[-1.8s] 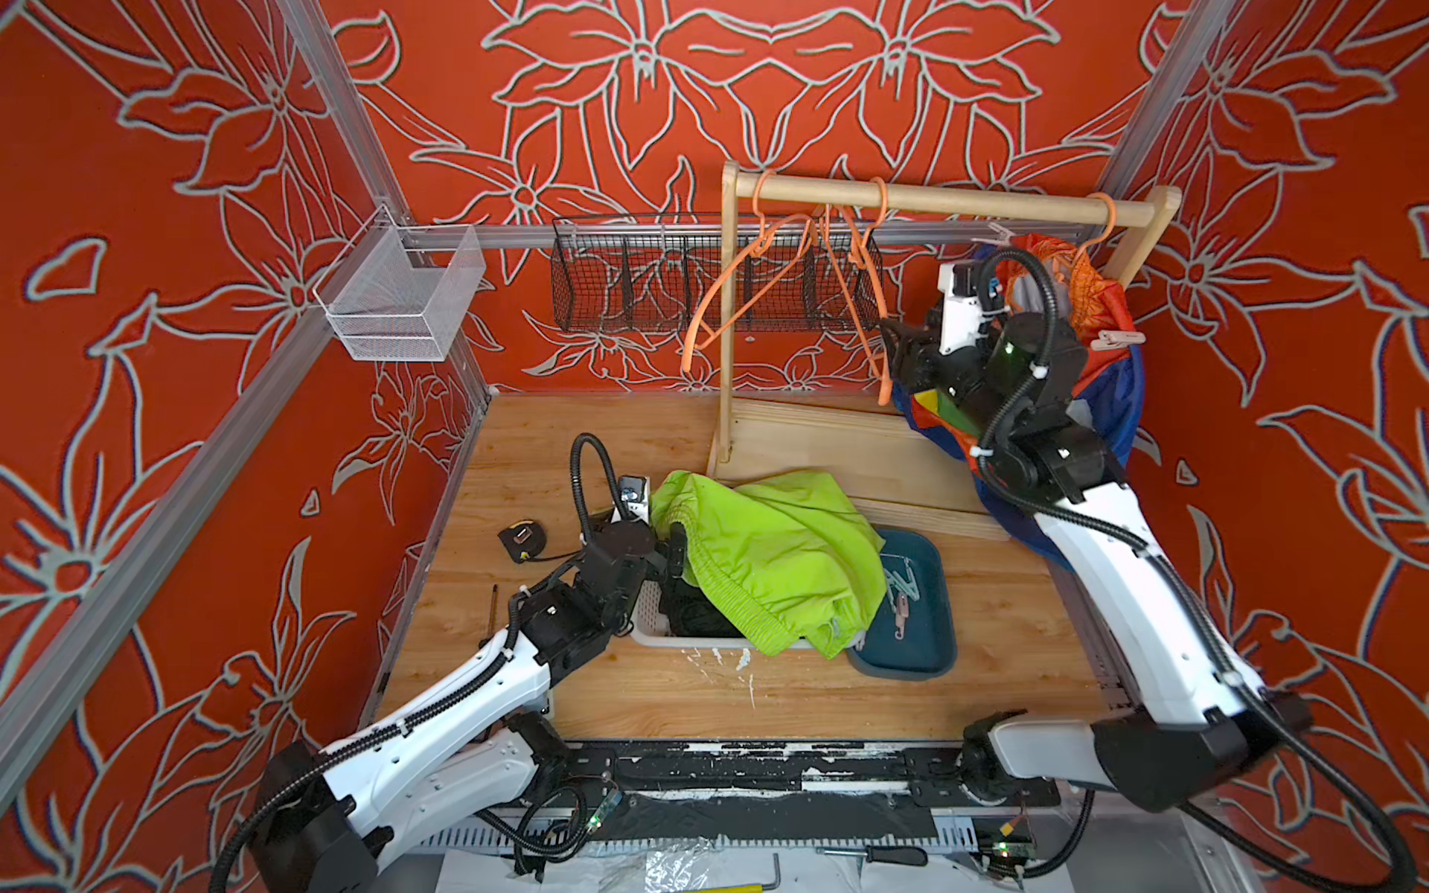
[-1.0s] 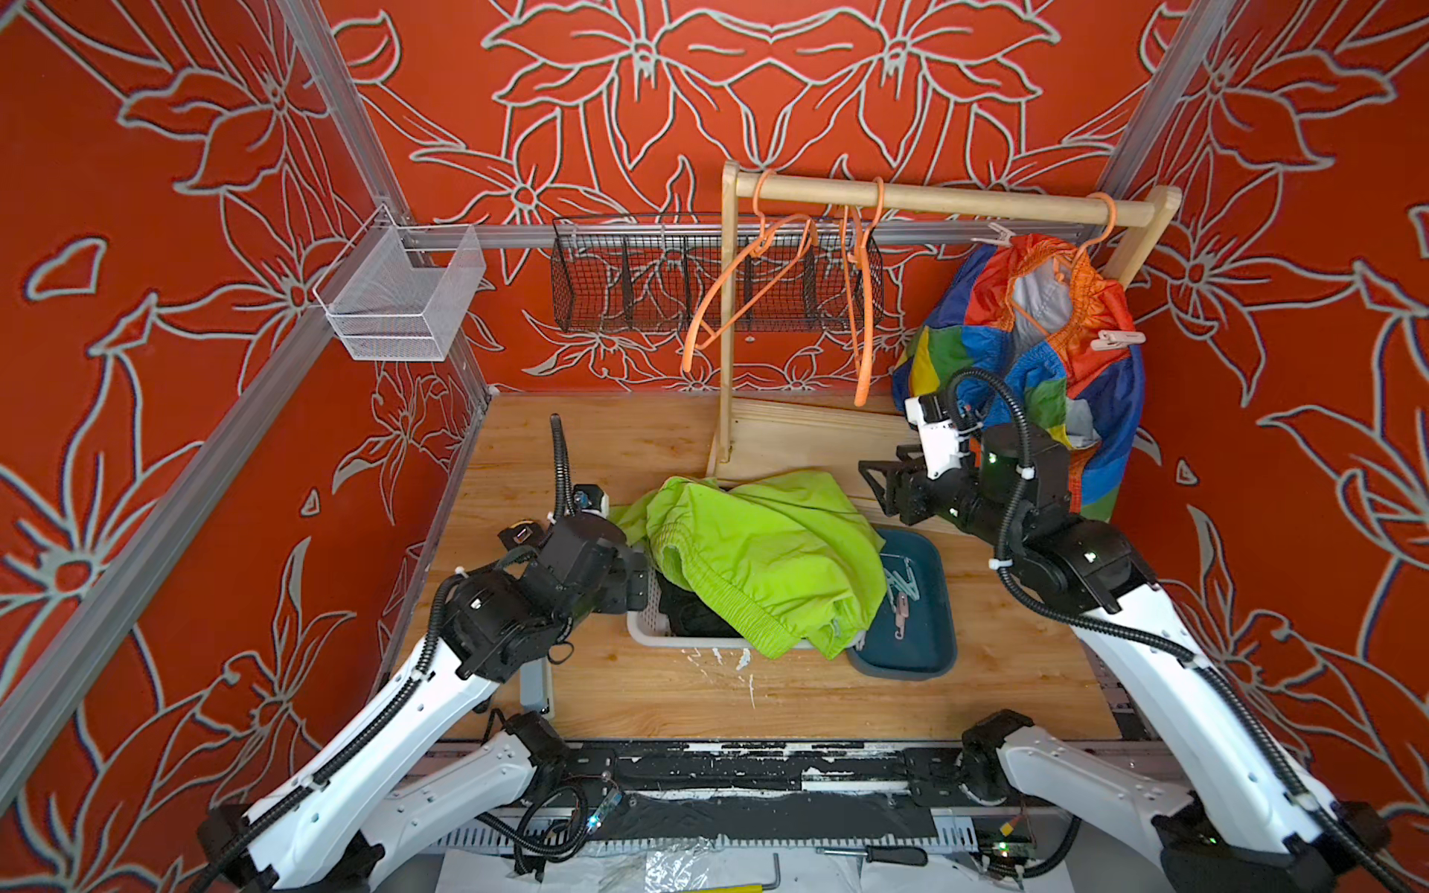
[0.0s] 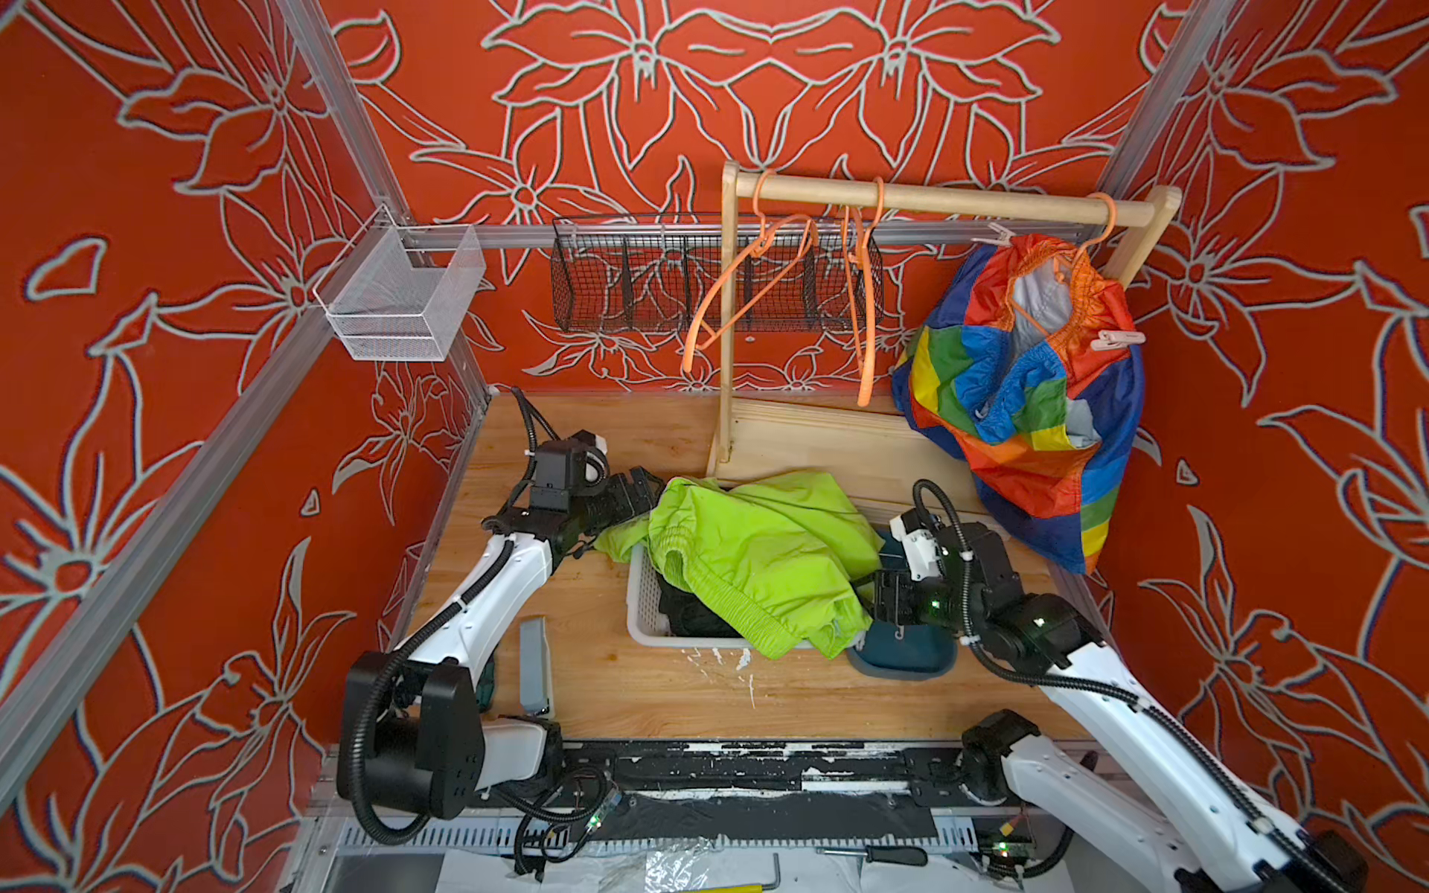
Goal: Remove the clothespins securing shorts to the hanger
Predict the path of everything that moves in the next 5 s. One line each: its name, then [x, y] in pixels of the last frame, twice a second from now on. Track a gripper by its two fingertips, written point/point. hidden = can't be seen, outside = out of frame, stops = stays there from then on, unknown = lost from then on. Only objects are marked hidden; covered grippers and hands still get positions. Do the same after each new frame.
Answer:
lime green shorts: [764, 558] [764, 558] [764, 558] [758, 553] [750, 531] [750, 498] [750, 464] [749, 487] [749, 524] [748, 553] [751, 563]
robot's left gripper: [623, 504]/[662, 484] [630, 475]/[670, 458] [665, 490]/[702, 480] [688, 495]/[688, 495] [691, 436]/[692, 436] [706, 393]/[707, 393] [724, 350]/[725, 350] [742, 388]/[743, 388] [733, 479]/[733, 479] [683, 532]/[684, 532] [681, 511]/[682, 511]
robot's right gripper: [844, 583]/[875, 584] [852, 584]/[882, 589] [852, 575]/[862, 576] [849, 565]/[849, 565] [831, 469]/[831, 469] [792, 420]/[792, 420] [795, 382]/[795, 381] [797, 380]/[797, 380] [770, 433]/[771, 432] [728, 477]/[728, 477] [726, 548]/[726, 547]

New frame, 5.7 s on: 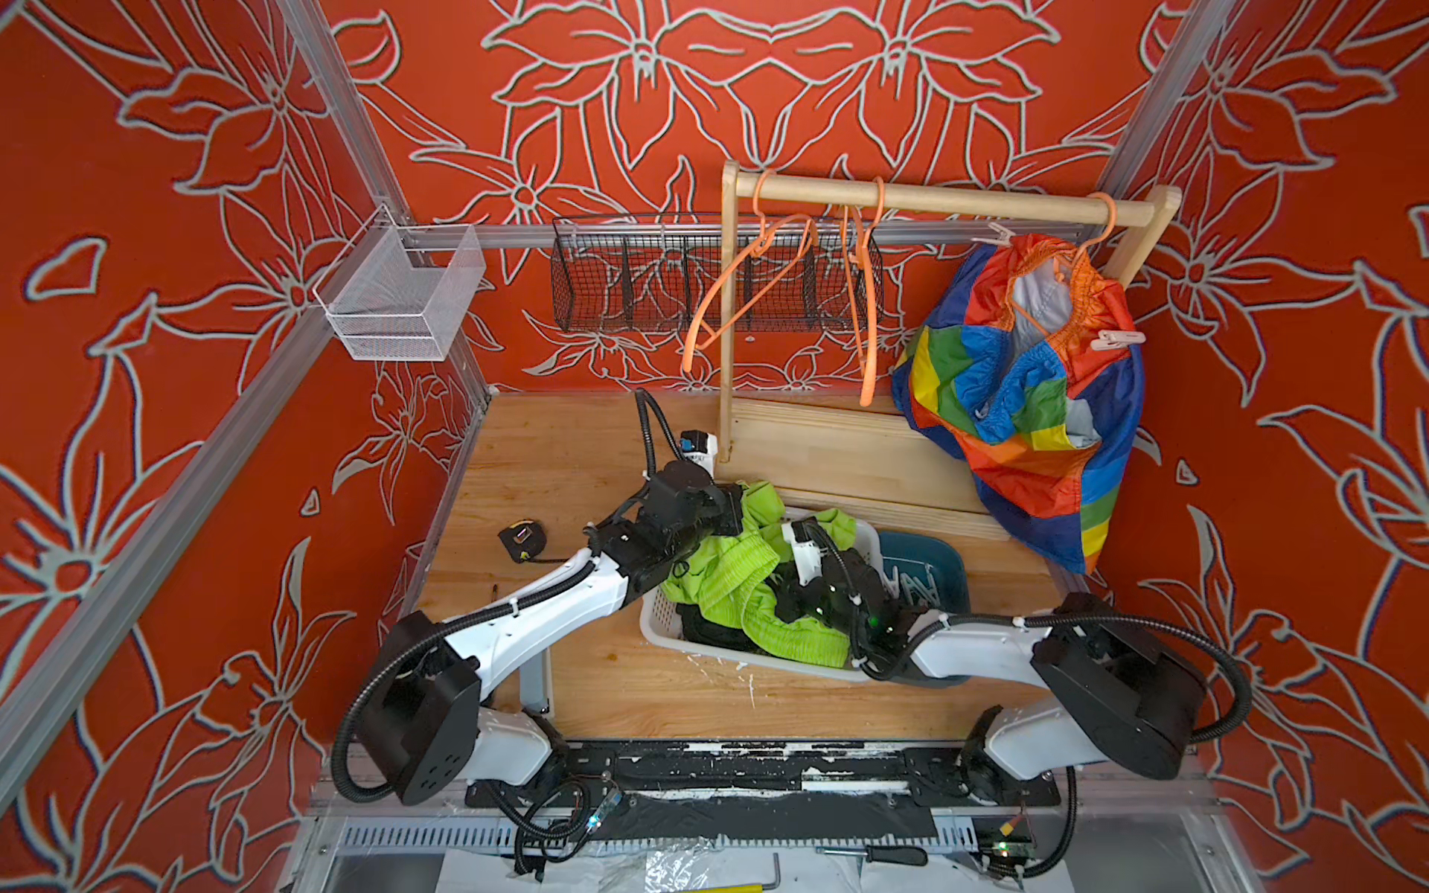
white plastic basket: [761, 589] [760, 580] [759, 572] [750, 564] stops
robot's left gripper: [740, 490]/[741, 490] [725, 569]/[726, 569] [703, 569]/[704, 569] [697, 563]/[698, 563] [676, 539]/[715, 536] [629, 523]/[687, 515] [625, 526]/[685, 520] [622, 524]/[681, 517] [624, 521]/[683, 514] [622, 507]/[679, 499] [640, 493]/[695, 487]
robot's right gripper: [756, 565]/[757, 565] [749, 559]/[750, 559] [732, 536]/[734, 535] [728, 534]/[736, 531] [750, 492]/[767, 482] [712, 486]/[731, 475] [713, 486]/[713, 486] [741, 515]/[741, 515] [734, 553]/[736, 552] [771, 502]/[801, 485] [905, 461]/[957, 449]

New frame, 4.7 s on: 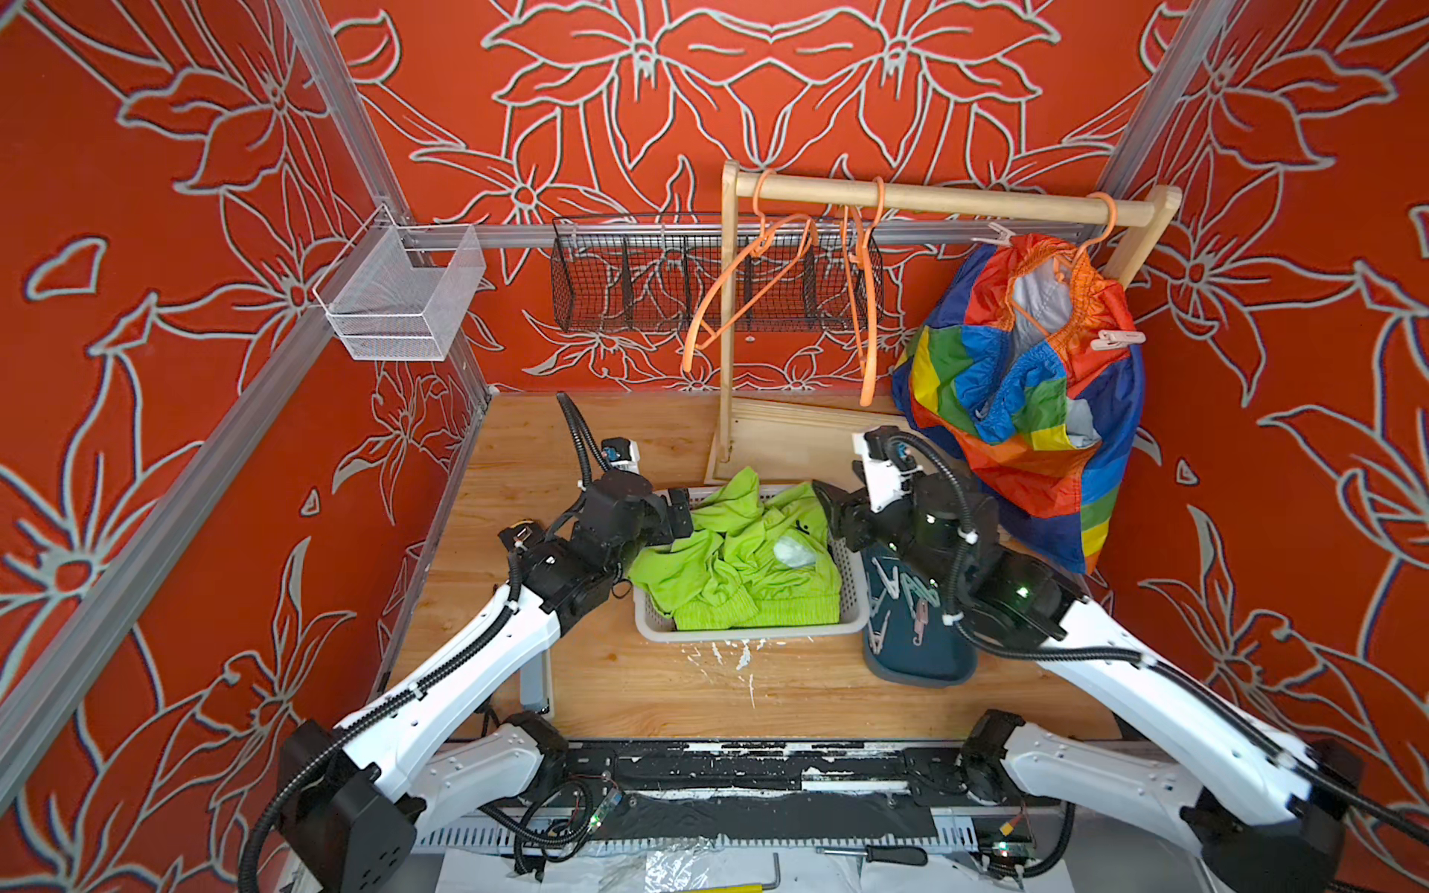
rainbow shorts: [1029, 395] [1029, 395] [1029, 395] [1029, 395] [1027, 395] [1023, 395] [1018, 395] [1006, 399] [1003, 402] [1008, 400] [996, 394]
orange plastic hanger: [1072, 277] [1072, 277] [1072, 277] [1072, 277] [1071, 277] [1070, 277] [1069, 277] [1064, 274] [1063, 273] [1062, 274] [1043, 268]
pale pink clothespin: [1116, 339] [1116, 339] [1116, 339] [1116, 339] [1116, 339] [1114, 339] [1112, 339] [1069, 331] [1053, 329] [1062, 332] [1049, 322]
white clothespin: [994, 232] [994, 232] [994, 232] [994, 232] [994, 232] [994, 232] [994, 232] [1020, 232] [1031, 231] [1019, 228] [999, 224]
robot's right gripper: [811, 479]/[847, 462] [956, 436]/[1024, 429] [1076, 365]/[1200, 371] [1059, 348]/[1163, 351] [1127, 340]/[1229, 362] [1112, 345]/[1194, 369] [1098, 347]/[1144, 359] [1036, 356]/[1077, 362] [1028, 361]/[1072, 365] [1039, 363]/[1053, 364] [1035, 359]/[1043, 360]

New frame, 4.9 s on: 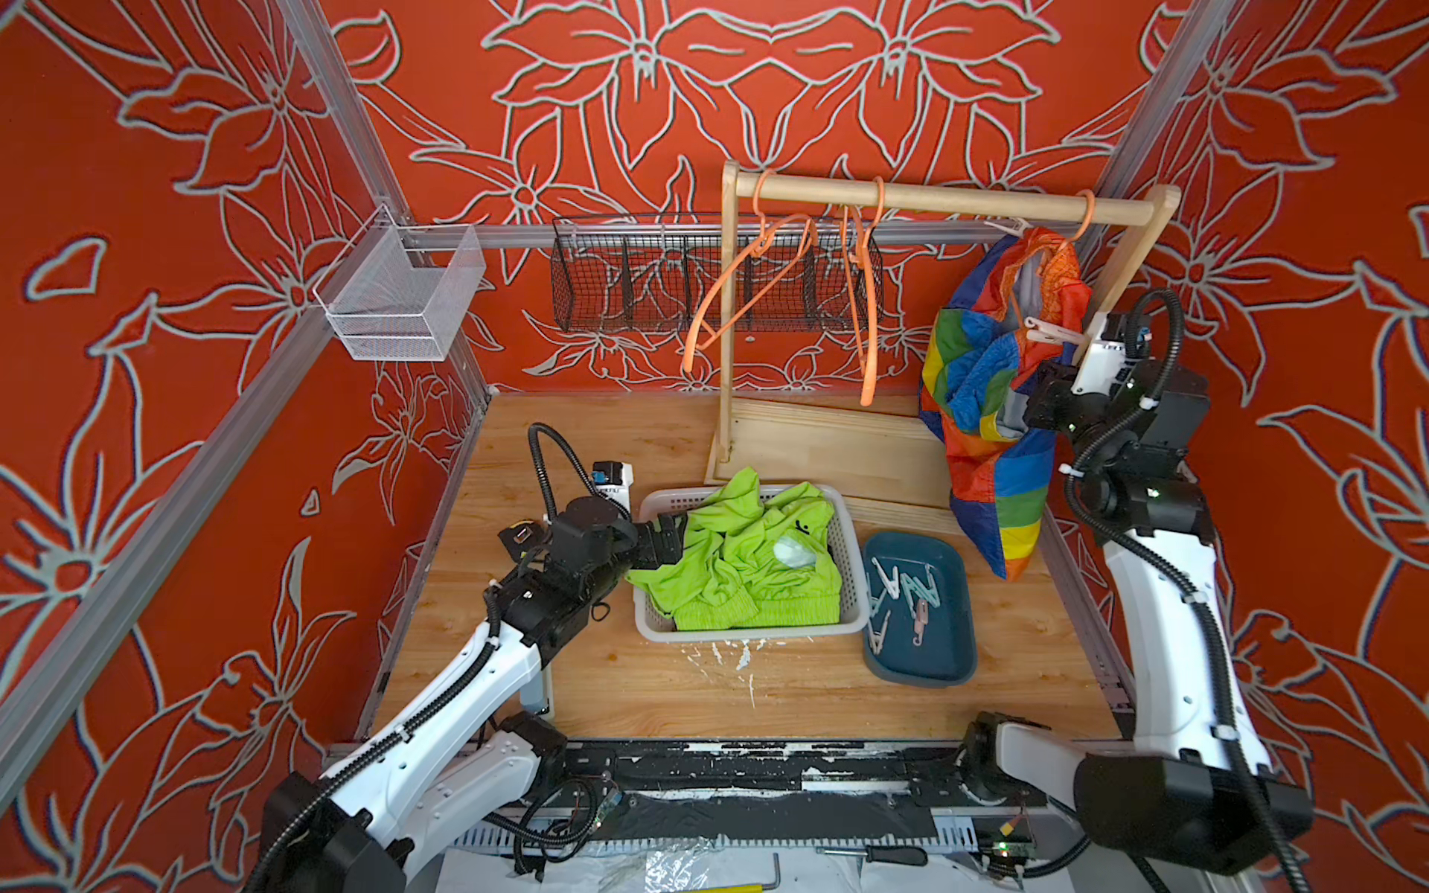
rainbow shorts: [1000, 395] [978, 391] [968, 413] [940, 455] [912, 465] [907, 474] [974, 471] [924, 460] [804, 491] [733, 516] [737, 546]
orange plastic hanger: [1052, 272] [1007, 250] [971, 270] [915, 317] [877, 339] [871, 353] [959, 335] [879, 333] [736, 372] [671, 426] [686, 487]
empty orange hanger: [862, 286] [862, 286] [862, 286] [851, 284] [817, 281] [787, 279] stops
pale pink clothespin: [1052, 330] [1038, 290] [1015, 306] [967, 342] [928, 359] [919, 373] [1006, 375] [979, 371] [831, 374] [755, 423] [766, 505]
white clothespin: [1011, 225] [951, 217] [911, 246] [849, 304] [813, 322] [811, 332] [899, 307] [781, 309] [643, 376] [589, 424] hidden
robot's left gripper: [632, 515]/[684, 515] [633, 516]/[685, 516] [634, 507]/[686, 506] [633, 488]/[684, 484] [624, 488]/[675, 483] [619, 488]/[670, 482] [619, 488]/[671, 482] [603, 481]/[654, 473] [536, 470]/[592, 453] [500, 479]/[561, 458] [533, 474]/[589, 462]
robot's right gripper: [1038, 361]/[1046, 362] [1035, 318]/[1044, 317] [1021, 322]/[1030, 320] [968, 368]/[976, 366] [883, 389]/[889, 385] [938, 395]/[947, 391] [1011, 400]/[1022, 397] [981, 407]/[988, 401] [828, 379]/[832, 375] [765, 441]/[767, 437] [778, 530]/[779, 525]

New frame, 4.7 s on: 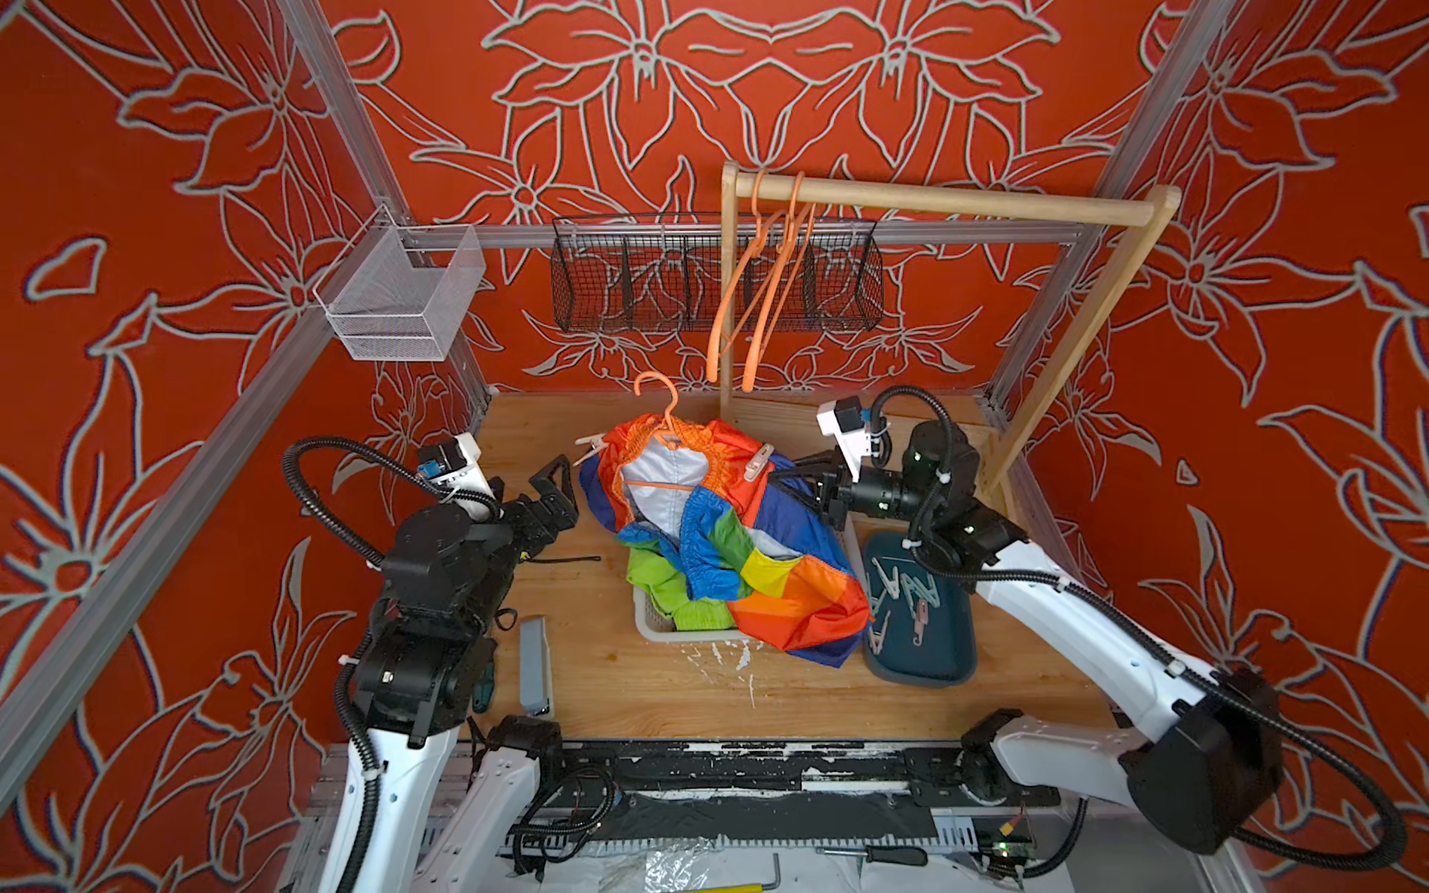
rainbow shorts: [730, 531] [741, 556] stops
orange plastic hanger: [668, 453] [699, 509] [703, 502] [703, 502] [703, 501] [702, 498] [695, 490] [687, 482] stops
pale pink clothespin: [757, 462] [773, 534] [768, 531] [768, 531] [768, 530] [766, 525] [760, 513] [755, 496] stops
robot's left gripper: [504, 478]/[565, 459] [569, 468]/[621, 462] [633, 469]/[686, 481] [674, 471]/[728, 490] [682, 452]/[736, 473] [703, 450]/[716, 455] [697, 442]/[701, 444] stops
robot's right gripper: [768, 478]/[769, 474] [778, 548]/[780, 544] [770, 545]/[772, 541] [771, 544]/[773, 540] [772, 545]/[774, 540] [772, 544]/[774, 540] [767, 531]/[776, 517] [807, 499]/[836, 466] [752, 521]/[772, 477] [732, 505]/[746, 467] [733, 491]/[741, 472]

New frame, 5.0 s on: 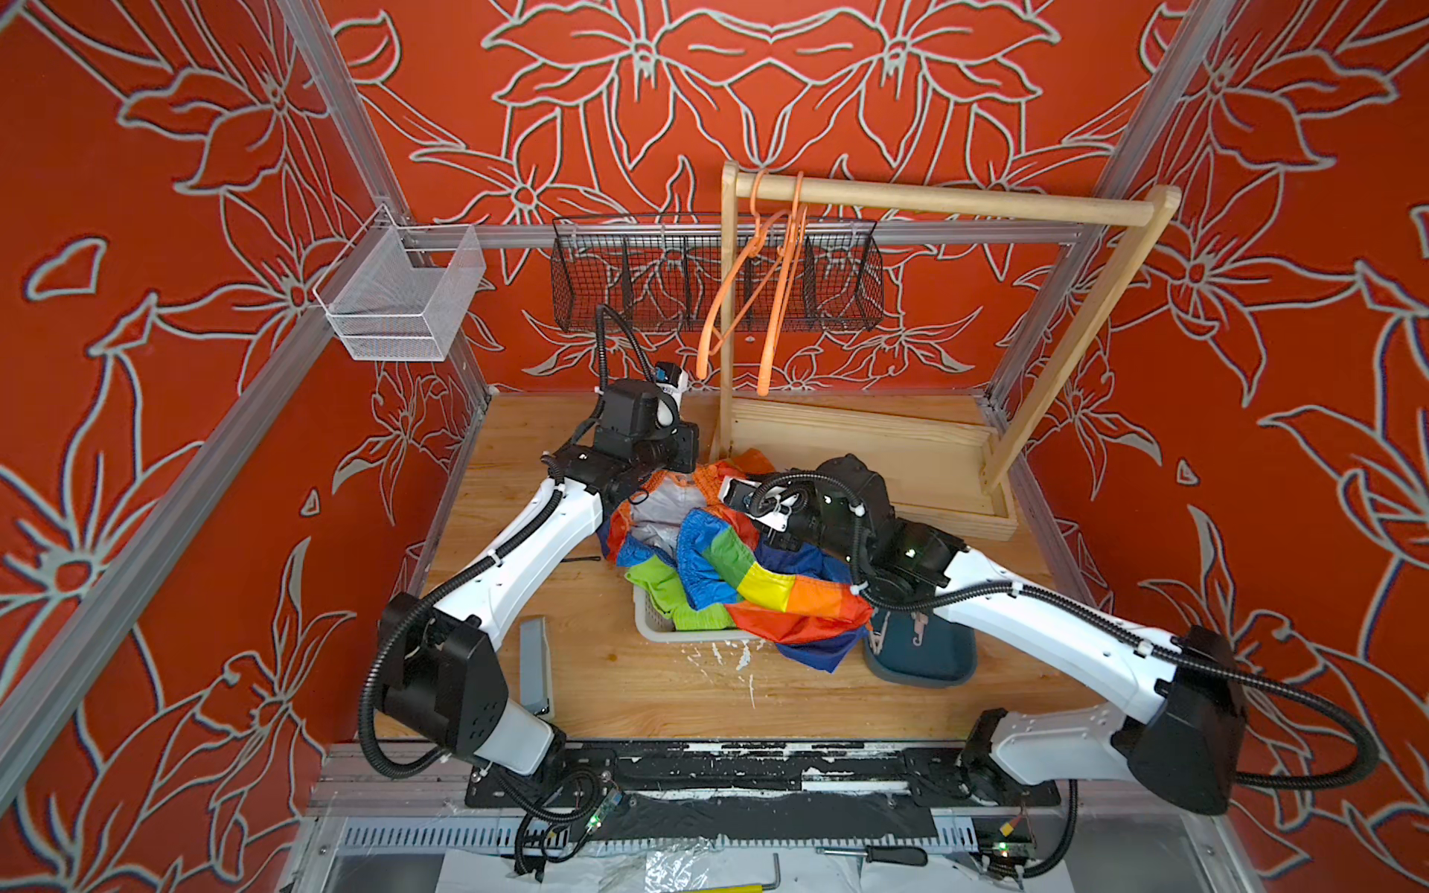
orange plastic hanger: [685, 482] [685, 482] [685, 482] [682, 484] [679, 486] [676, 488] [669, 486] [660, 481] stops
pale pink clothespin: [748, 496] hidden hidden hidden hidden [898, 576] stops
robot's left gripper: [694, 432]/[698, 433] [694, 432]/[698, 433] [691, 430]/[695, 430] [692, 430]/[695, 430] [688, 429]/[692, 430] [683, 430]/[687, 431] [680, 429]/[684, 429] [653, 420]/[657, 420] [647, 419]/[651, 419] [643, 418]/[647, 418] [676, 417]/[681, 418]
robot's right gripper: [733, 491]/[741, 472] [735, 479]/[740, 468] [740, 462]/[744, 455] [751, 445]/[756, 438] [880, 478]/[888, 476] [892, 557]/[903, 559] [897, 520]/[927, 520] [847, 542]/[858, 528] [782, 610]/[785, 594] [789, 540]/[800, 529] [775, 510]/[787, 501]

